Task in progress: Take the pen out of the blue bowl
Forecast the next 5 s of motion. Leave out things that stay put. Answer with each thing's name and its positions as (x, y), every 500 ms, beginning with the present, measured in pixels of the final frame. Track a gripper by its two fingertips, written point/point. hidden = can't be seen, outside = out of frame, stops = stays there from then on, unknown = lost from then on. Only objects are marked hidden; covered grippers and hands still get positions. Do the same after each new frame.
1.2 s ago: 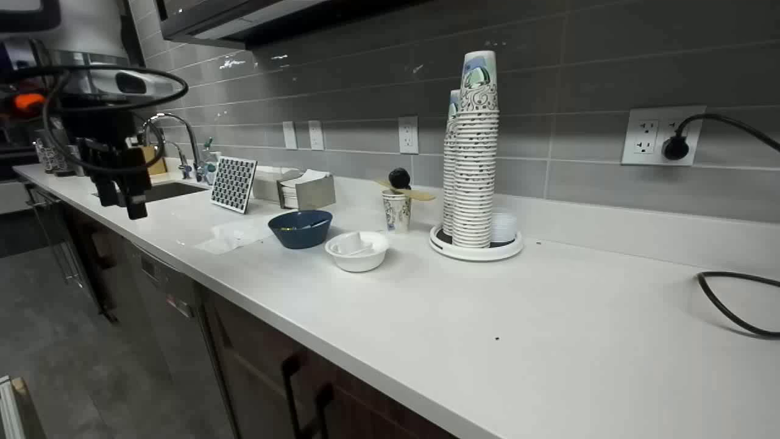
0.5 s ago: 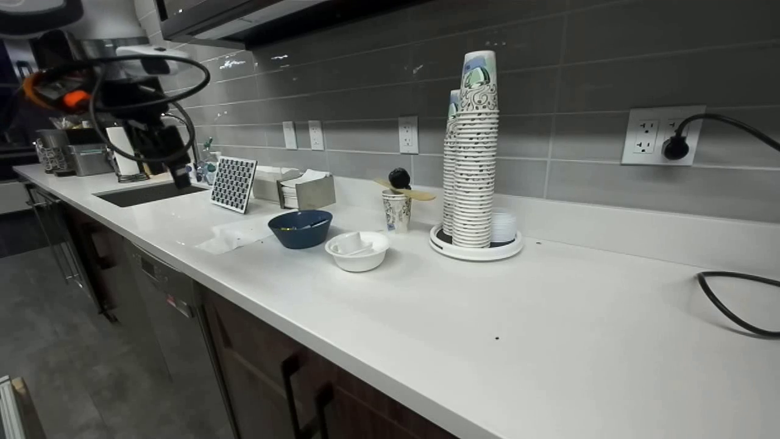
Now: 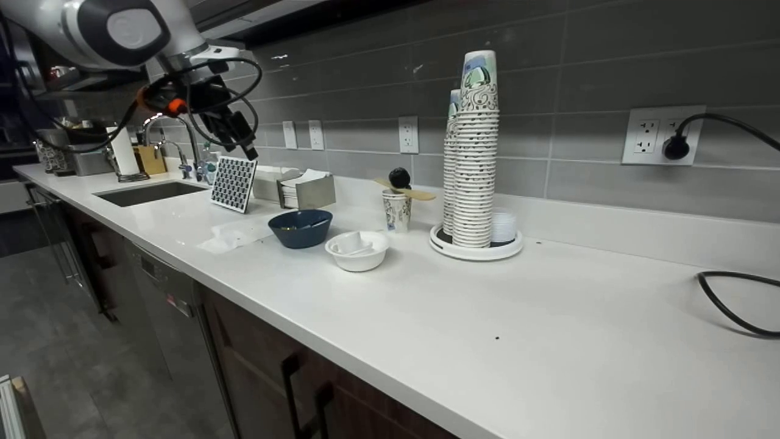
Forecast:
black pen: (310, 227) (310, 227) (310, 227) (310, 227) (310, 227) (310, 227) (309, 226) (301, 218) (282, 194) (273, 205) (264, 215)
gripper: (253, 158)/(233, 150) (270, 185)/(252, 179) (281, 191)/(263, 185) (303, 213)/(287, 207) (307, 223)/(295, 218) (308, 230)/(298, 225) (305, 232)/(299, 229) (303, 230)/(300, 229) (285, 195)/(283, 194) (254, 200)/(250, 199) (255, 215)/(252, 214)

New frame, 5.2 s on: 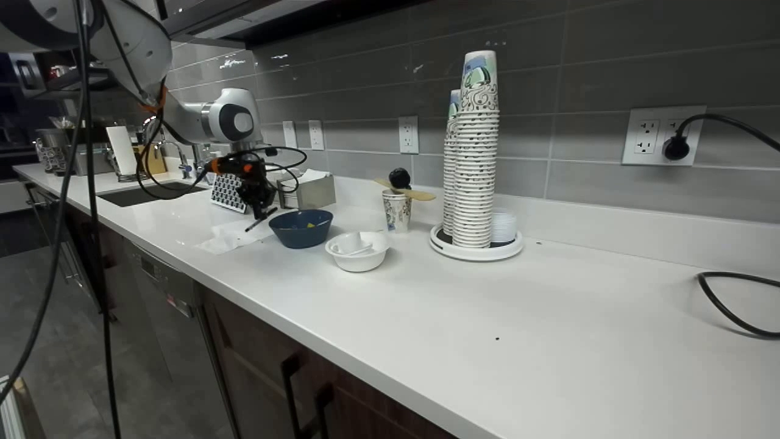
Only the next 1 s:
gripper: (263, 219)/(259, 218) (268, 207)/(252, 204) (259, 194)/(236, 180)

